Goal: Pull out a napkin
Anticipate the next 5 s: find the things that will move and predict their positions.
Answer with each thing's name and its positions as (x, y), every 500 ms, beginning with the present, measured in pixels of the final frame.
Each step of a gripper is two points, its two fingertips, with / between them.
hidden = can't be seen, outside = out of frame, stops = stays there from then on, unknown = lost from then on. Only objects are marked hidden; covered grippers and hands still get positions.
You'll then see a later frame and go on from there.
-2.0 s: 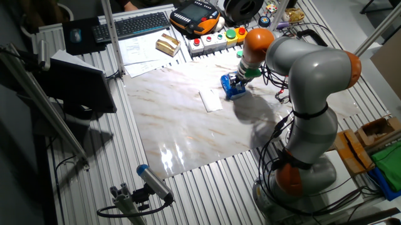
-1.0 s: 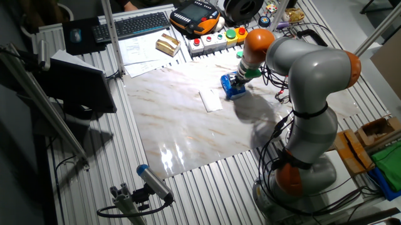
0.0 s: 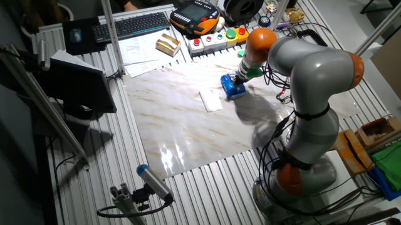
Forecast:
white paper napkin: (236, 83) (235, 83) (234, 83) (232, 83) (231, 83) (225, 83) (223, 84) (218, 87) (216, 91) (214, 98) (214, 99)
gripper: (235, 84)/(235, 84) (234, 82)/(234, 82) (232, 80)/(232, 80) (230, 79)/(230, 79) (228, 78)/(228, 78) (229, 77)/(229, 77) (227, 77)/(227, 77) (223, 80)/(223, 80) (219, 82)/(223, 82) (218, 82)/(226, 80) (224, 79)/(231, 78)

